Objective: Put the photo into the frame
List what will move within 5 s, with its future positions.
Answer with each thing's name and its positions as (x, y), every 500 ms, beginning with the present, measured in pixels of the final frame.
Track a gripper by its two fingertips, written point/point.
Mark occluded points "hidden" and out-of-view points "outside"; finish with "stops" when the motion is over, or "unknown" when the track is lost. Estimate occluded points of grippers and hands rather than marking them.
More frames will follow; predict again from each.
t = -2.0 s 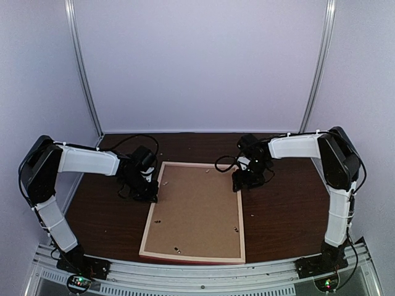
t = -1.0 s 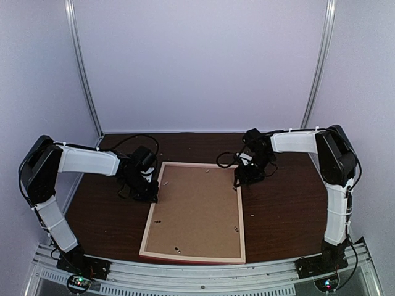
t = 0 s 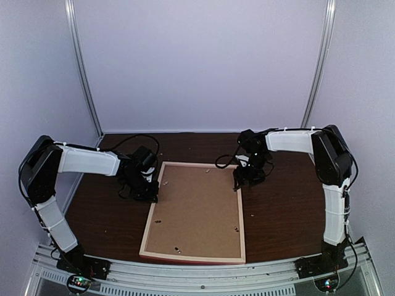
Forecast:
robot's right gripper: (237, 189)/(251, 187) (236, 190)/(250, 188) (234, 191)/(249, 189) (232, 191)/(248, 189) (230, 190)/(246, 188) (229, 188)/(245, 186) (228, 186)/(243, 183) (230, 184)/(243, 183) (232, 182)/(246, 181) (231, 184)/(246, 182) (229, 185)/(244, 182)

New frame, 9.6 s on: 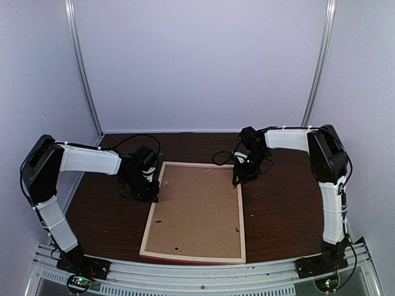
wooden picture frame with brown backing: (196, 211) (198, 211) (201, 211) (206, 216) (210, 221) (210, 221) (210, 221) (205, 218) (201, 216) stops
robot's left gripper: (154, 201)/(157, 201) (155, 201)/(158, 201) (158, 203)/(161, 203) (164, 206)/(168, 206) (167, 208)/(170, 208) (166, 205)/(174, 206) (167, 190)/(182, 192) (160, 190)/(176, 193) (153, 198)/(163, 199) (155, 199)/(162, 200) (157, 199)/(160, 199)
robot's right gripper: (236, 185)/(243, 184) (236, 184)/(243, 184) (233, 181)/(243, 181) (235, 178)/(248, 177) (243, 182)/(260, 181) (249, 183)/(266, 182) (249, 190)/(264, 190) (242, 186)/(251, 187) (227, 171)/(240, 173) (234, 184)/(248, 185) (233, 185)/(246, 186)

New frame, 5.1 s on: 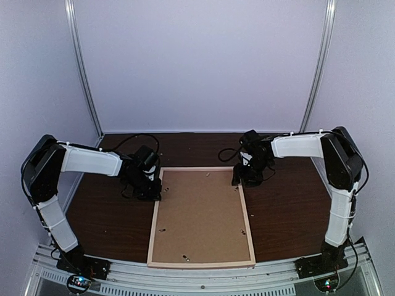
robot's right gripper: (233, 184)/(246, 186) (235, 186)/(244, 187) (235, 186)/(242, 186) (236, 187)/(242, 187) (237, 187)/(242, 187) (237, 188)/(243, 187) (239, 187)/(246, 186) (244, 188)/(254, 189) (240, 206)/(251, 206) (241, 205)/(247, 205) (239, 194)/(243, 193)

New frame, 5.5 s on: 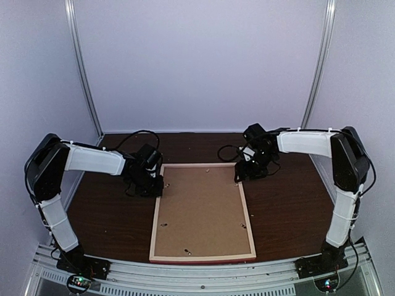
robot's right gripper: (236, 181)/(250, 179) (245, 206)/(259, 202) (243, 221)/(255, 215) (242, 227)/(252, 221) (243, 228)/(251, 222) (244, 227)/(250, 222) (244, 227)/(250, 222) (241, 226)/(250, 220) (242, 226)/(250, 220) stops

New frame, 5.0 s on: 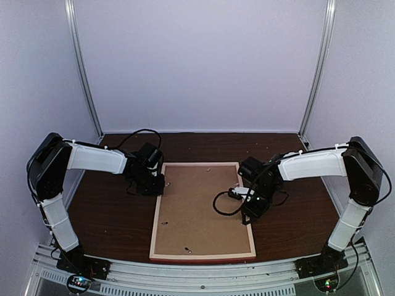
robot's left gripper: (159, 193)/(163, 193) (159, 193)/(163, 193) (159, 193)/(163, 193) (159, 193)/(163, 193) (159, 193)/(171, 193) (162, 186)/(176, 187) (162, 184)/(174, 186) (164, 184)/(170, 185) (164, 184)/(170, 185) (164, 185)/(170, 185) (162, 187)/(167, 188)
robot's right gripper: (244, 224)/(250, 219) (241, 221)/(249, 214) (237, 208)/(247, 204) (240, 204)/(246, 203) (246, 202)/(250, 202) stops

